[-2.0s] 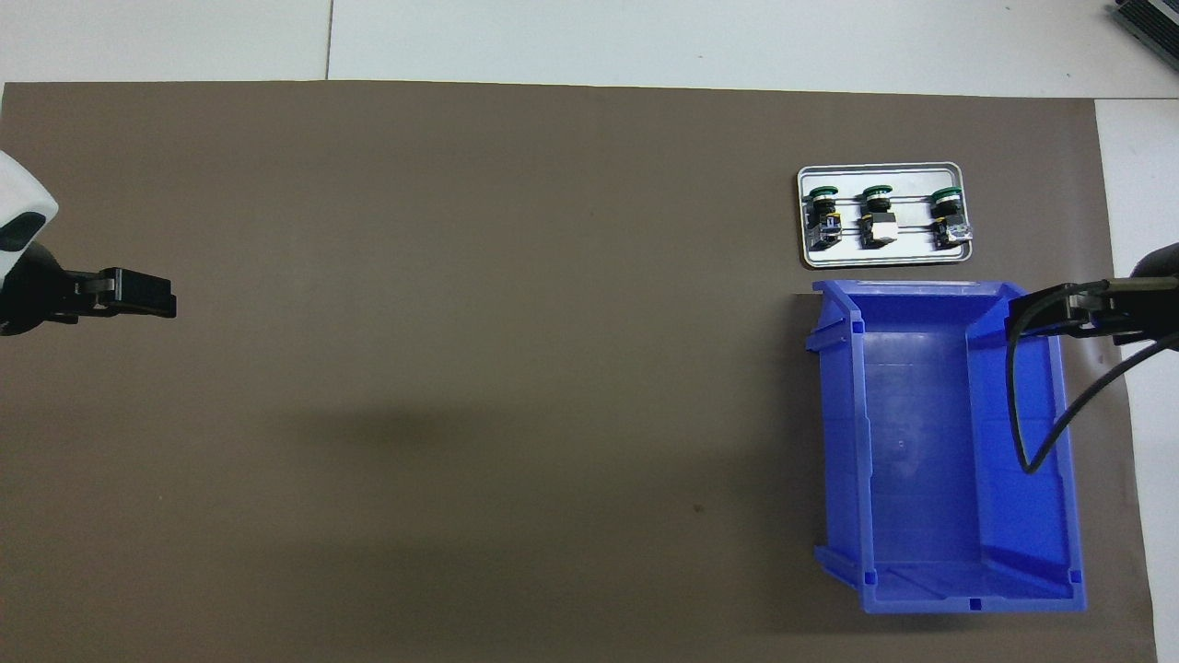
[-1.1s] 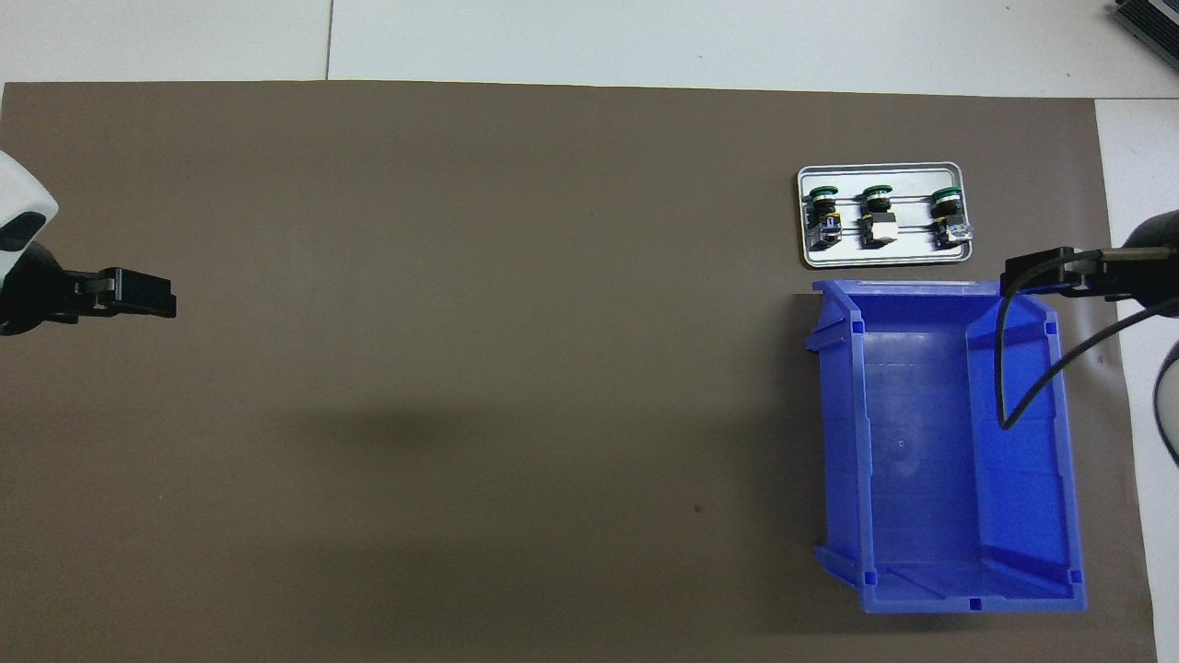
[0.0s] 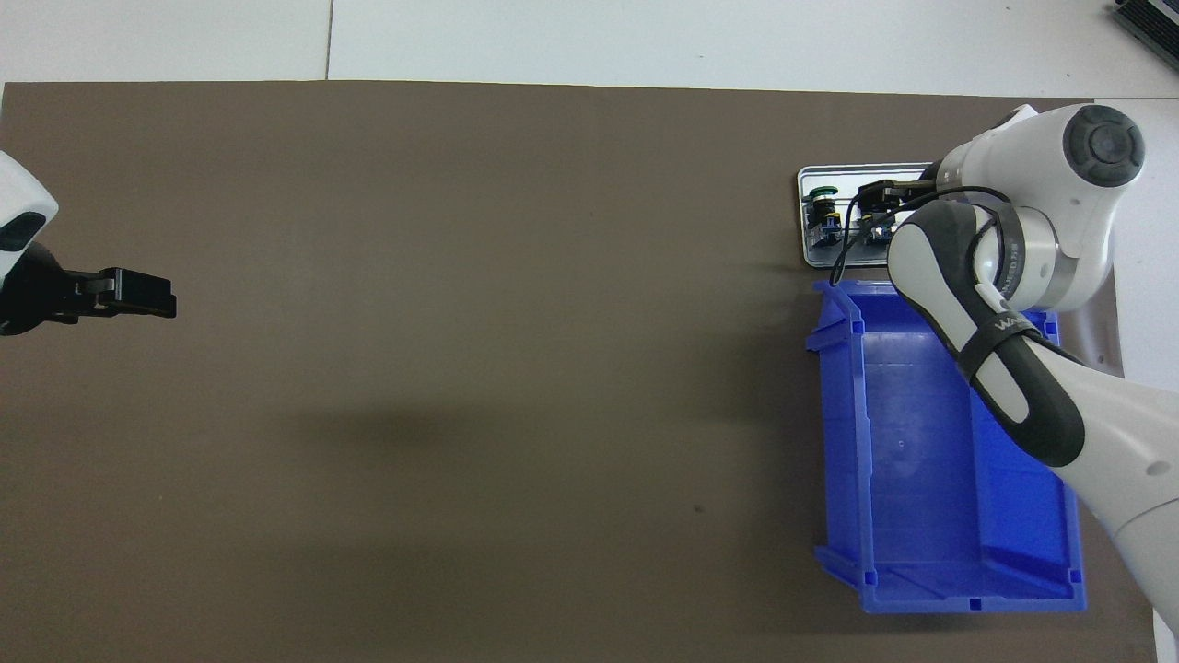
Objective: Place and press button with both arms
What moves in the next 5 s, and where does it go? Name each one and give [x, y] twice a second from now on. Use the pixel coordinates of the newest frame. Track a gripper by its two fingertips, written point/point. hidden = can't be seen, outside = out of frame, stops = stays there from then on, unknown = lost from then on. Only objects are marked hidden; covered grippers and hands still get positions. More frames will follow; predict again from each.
green push button: [879, 215] [879, 215] [879, 215] [878, 202] [877, 177] [875, 151] [761, 177] hidden hidden hidden [461, 344]
robot's right gripper: [931, 208]/[867, 206] [921, 213]/[861, 214] [911, 216]/[861, 217] [896, 218]/[870, 219] [907, 181]/[880, 177] [899, 157]/[879, 133] [720, 219]/[711, 188] [557, 293]/[551, 263] [475, 339]/[471, 310] [467, 360]/[463, 332] [461, 366]/[451, 325]

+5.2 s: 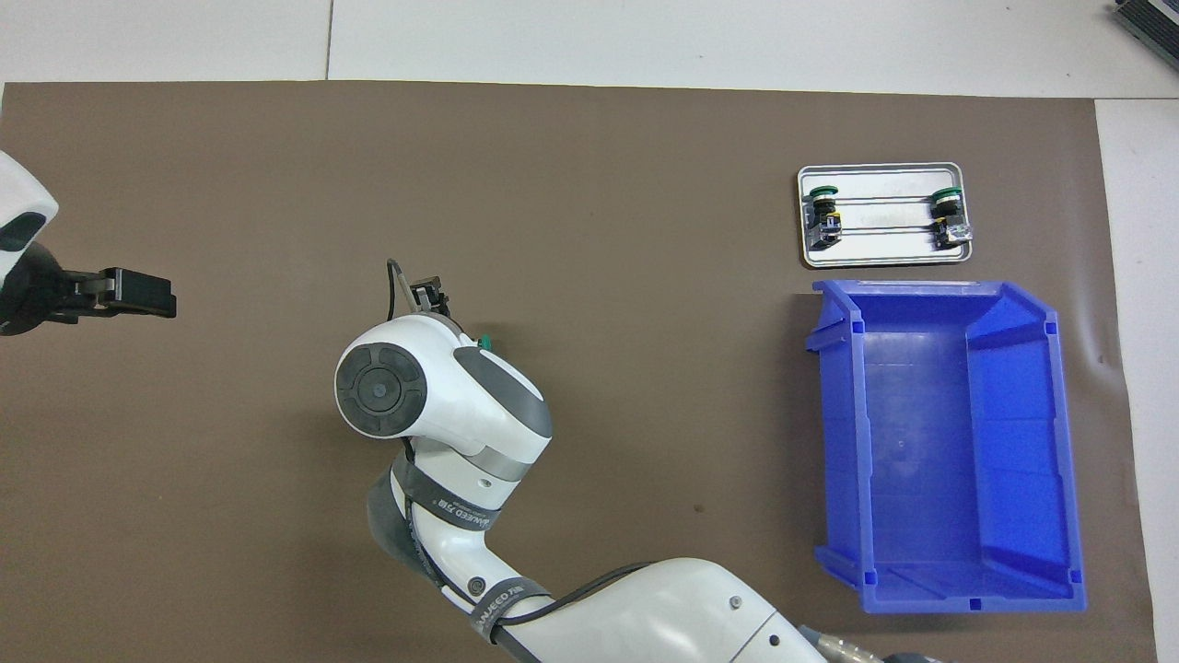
robot's left gripper: [164, 304]/[72, 311] [165, 306]/[72, 313] [252, 326]/[162, 319] [316, 334]/[248, 283] [416, 358]/[383, 294] [445, 345]/[433, 284] [464, 339]/[460, 283] [463, 348]/[464, 295] [462, 358]/[466, 305] [478, 372]/[483, 322] [477, 364]/[481, 324]
robot's right gripper: [459, 365]/[443, 303] [590, 272]/[559, 200] [790, 221]/[734, 157] [1006, 217]/[925, 171] [1151, 256]/[1054, 213] [1153, 274]/[1048, 260] [1141, 283]/[1036, 270] [1139, 296]/[1035, 284] [1153, 317]/[1050, 302] [1148, 333]/[1040, 323] [1155, 333]/[1047, 323]

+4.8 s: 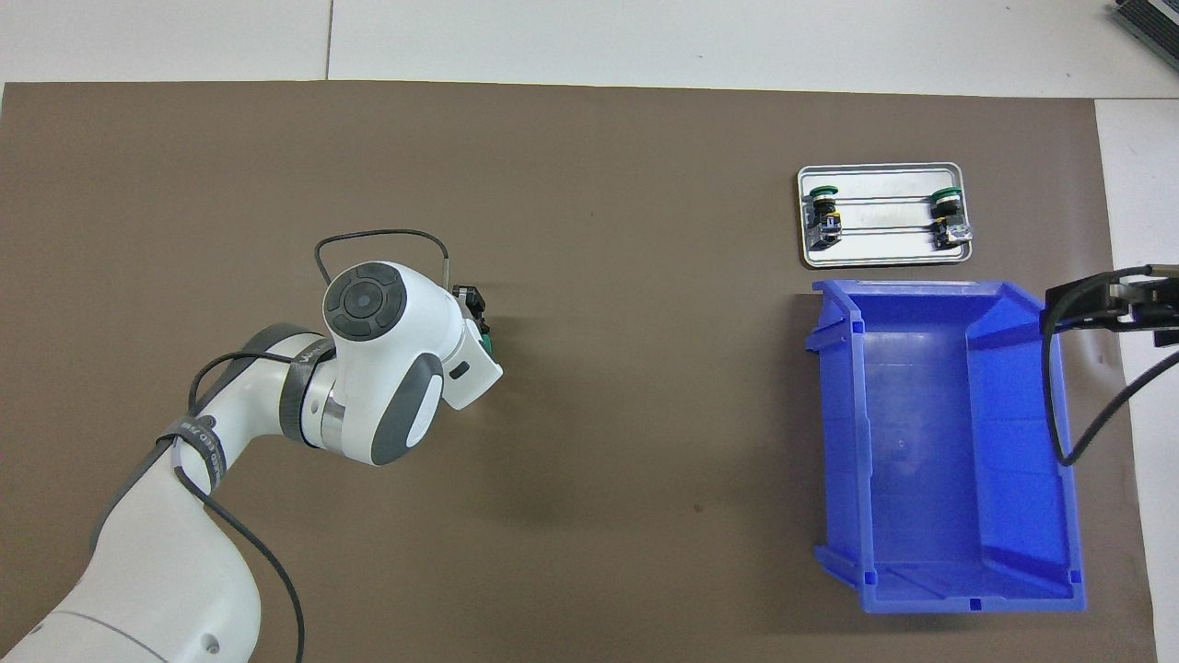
green push button: [461, 350] [453, 340] [445, 330] [432, 314] [408, 287] [419, 280] [434, 276] [446, 273] [447, 280] [441, 297] [414, 316]
robot's left gripper: [477, 371]/[482, 326] [477, 354]/[480, 327] [473, 346]/[475, 324] [450, 321]/[448, 299] [423, 293]/[419, 271] [424, 282]/[419, 260] [450, 268]/[442, 250] [460, 266]/[453, 252] [454, 276]/[448, 257] [449, 296]/[444, 275] [419, 316]/[415, 295]
robot's right gripper: [1158, 334]/[1050, 323] [1147, 332]/[1040, 322] [1135, 338]/[1029, 330] stops

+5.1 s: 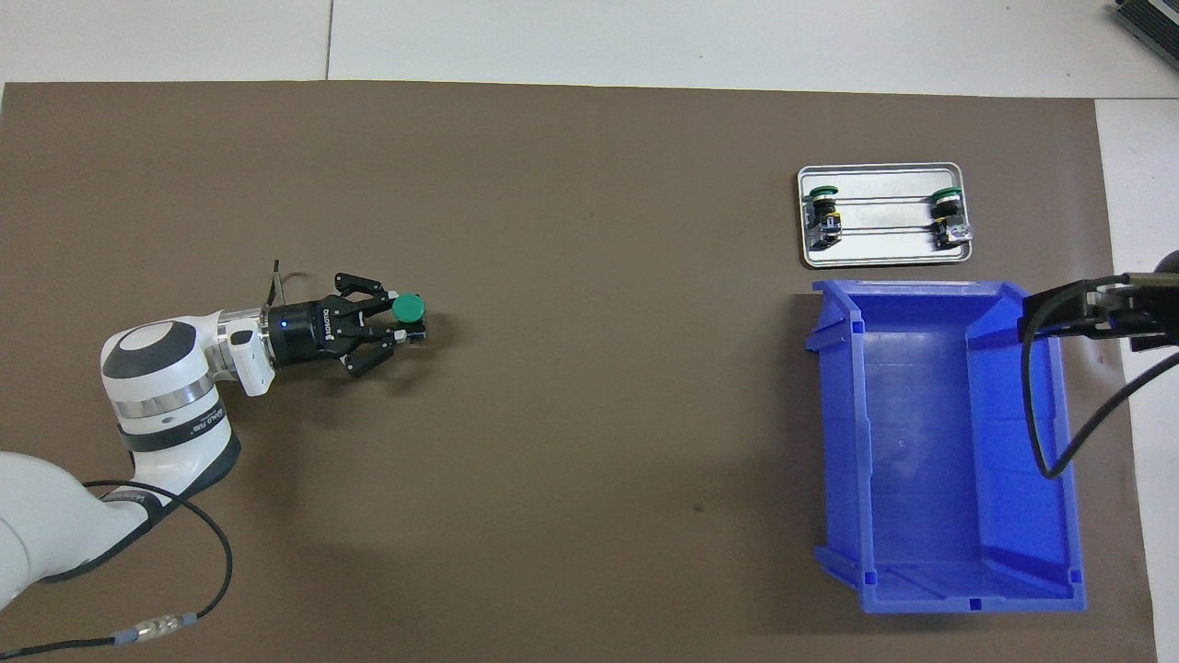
robot's left gripper: [419, 319]/[416, 297] [420, 326]/[416, 304] [420, 331]/[417, 309] [414, 333]/[410, 311] [409, 334]/[406, 311] [408, 342]/[404, 309] [398, 359]/[390, 300] [396, 361]/[388, 300] [399, 364]/[393, 302] [403, 366]/[398, 303] [320, 364]/[323, 300]

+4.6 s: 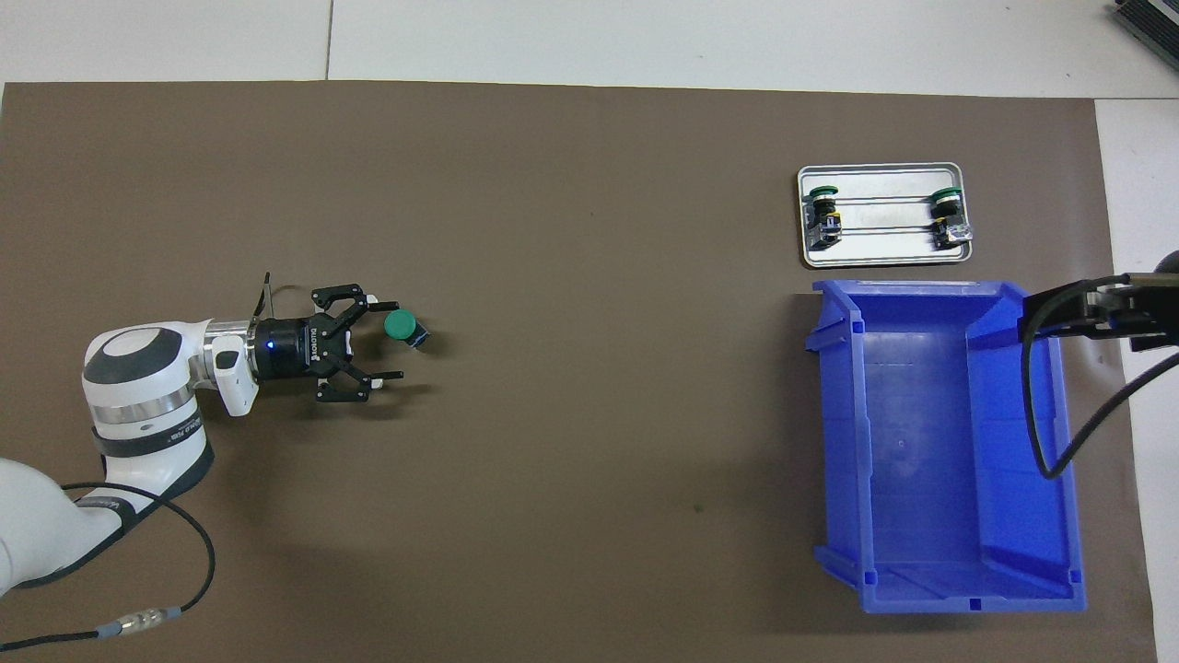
robot's left gripper: [399, 368]/[394, 305] [280, 355]/[287, 290] [116, 322]/[111, 257] [141, 336]/[112, 297] [142, 336]/[113, 297] [151, 334]/[118, 299] [254, 276]/[184, 257] [267, 269]/[212, 263] [357, 307]/[350, 309] [373, 309]/[372, 309] [400, 298]/[399, 298]

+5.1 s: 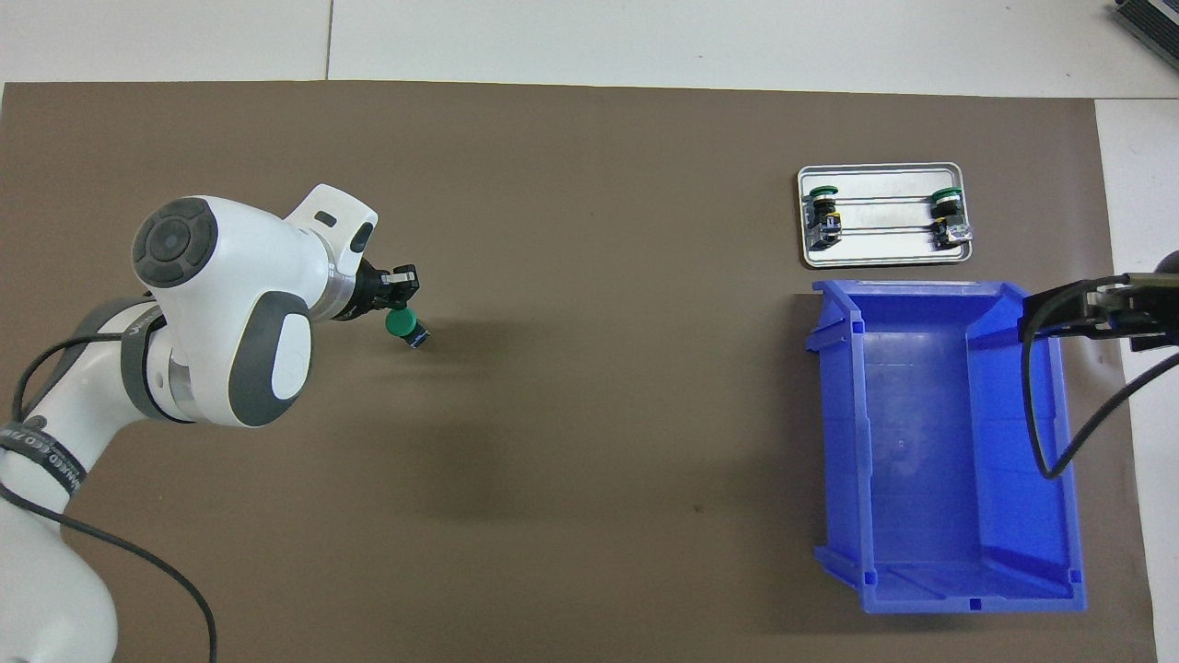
robot's left gripper: [400, 297]/[399, 297] [397, 297]/[397, 297] [401, 298]/[400, 299] [402, 300]/[401, 300] [402, 300]/[401, 300] [398, 303]/[397, 303] [340, 299]/[322, 302] [218, 312]/[130, 310] [181, 325]/[88, 325] [137, 294]/[44, 299] [172, 294]/[79, 294]
robot's right gripper: [1134, 338]/[1028, 330] [1134, 338]/[1028, 330] [1134, 338]/[1028, 330] [1134, 338]/[1028, 330] [1134, 339]/[1028, 330] [1134, 338]/[1028, 330] [1134, 339]/[1028, 330] [1133, 334]/[1027, 326] [914, 297]/[822, 274] [652, 301]/[582, 261] [494, 318]/[432, 277]

